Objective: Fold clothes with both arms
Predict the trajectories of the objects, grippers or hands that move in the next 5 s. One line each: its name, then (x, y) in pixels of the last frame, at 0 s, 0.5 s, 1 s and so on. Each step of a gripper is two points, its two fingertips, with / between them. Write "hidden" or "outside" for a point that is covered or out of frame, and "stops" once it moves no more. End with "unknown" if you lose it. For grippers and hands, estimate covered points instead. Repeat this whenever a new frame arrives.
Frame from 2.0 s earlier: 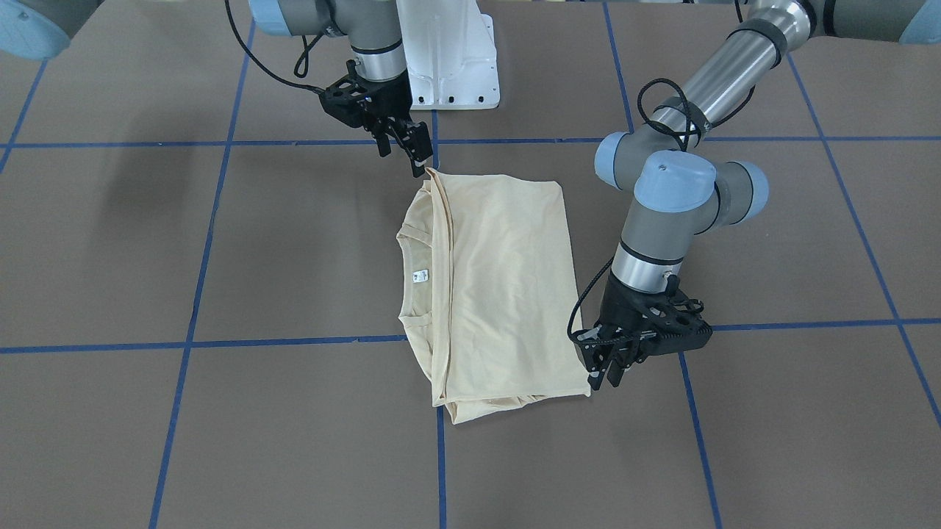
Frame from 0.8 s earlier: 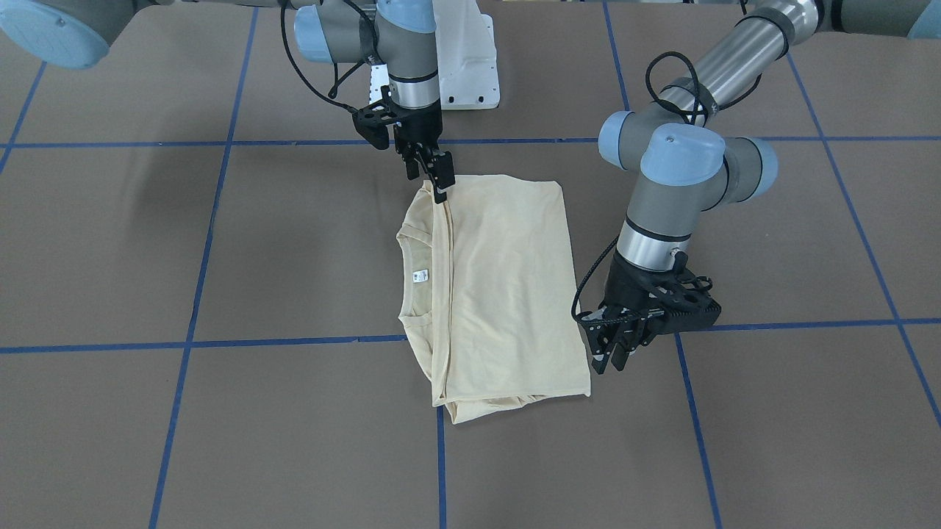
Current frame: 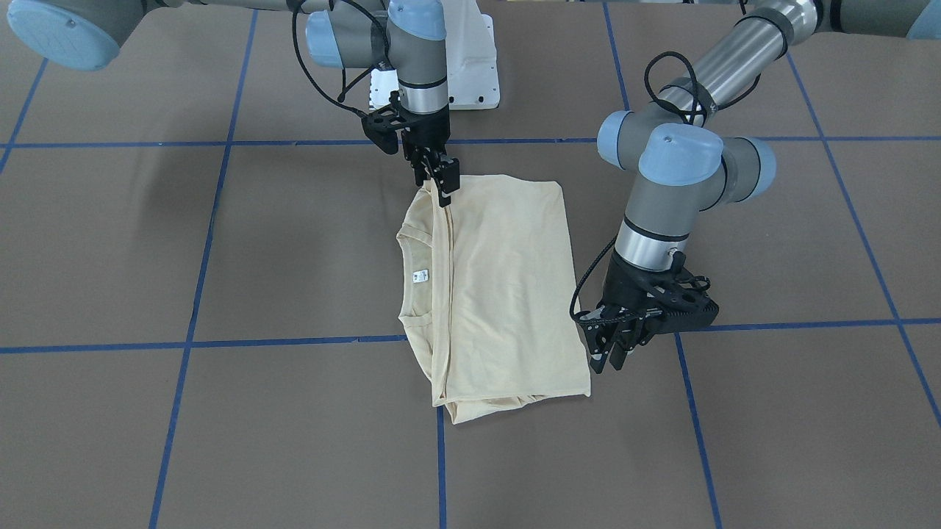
cream T-shirt: (490, 292) (487, 286) (484, 280) (482, 277) (482, 276) (482, 275) (481, 273) (479, 271) (478, 271) (482, 294) (486, 316)
robot's left gripper: (614, 366)/(596, 370) (610, 363)/(592, 365) (595, 277)/(579, 279) (550, 185)/(539, 189) (549, 168)/(538, 173) (547, 169)/(538, 173) (538, 170)/(537, 171) (534, 147)/(533, 147) (540, 194)/(539, 194) (572, 289)/(572, 289) (574, 334)/(574, 335)
robot's right gripper: (444, 205)/(421, 185) (434, 191)/(432, 189) (426, 178)/(424, 177) (422, 173)/(420, 172) (422, 172)/(421, 170) (422, 172)/(420, 170) (422, 172)/(420, 170) (415, 158)/(414, 157) (416, 208)/(415, 207) (422, 317)/(420, 315) (422, 357)/(420, 355)

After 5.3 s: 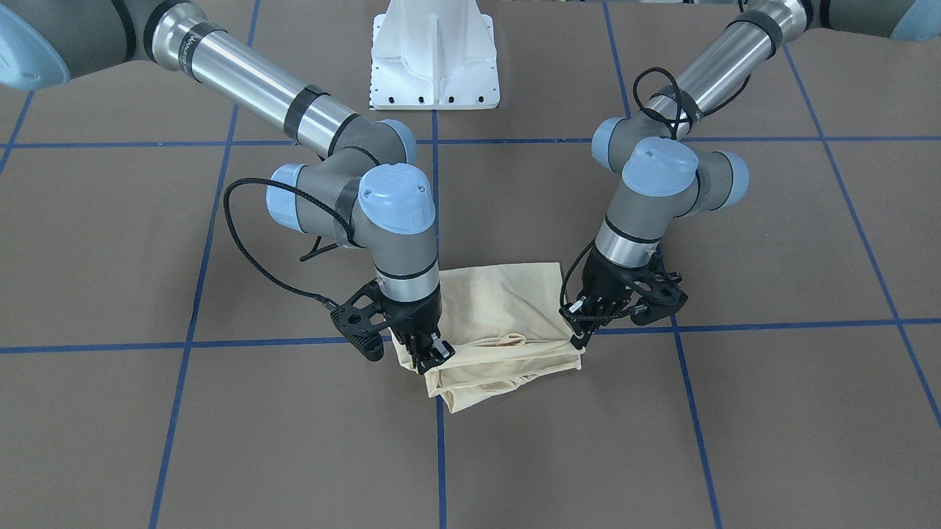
robot's left gripper: (577, 345)/(577, 345) (596, 360)/(588, 363) (615, 373)/(602, 377) (702, 373)/(686, 372) (876, 336)/(857, 330) outside outside outside outside outside outside
robot's right gripper: (424, 369)/(421, 367) (429, 404)/(411, 387) (411, 437)/(365, 400) (264, 442)/(204, 422) (44, 454)/outside outside outside outside outside outside outside

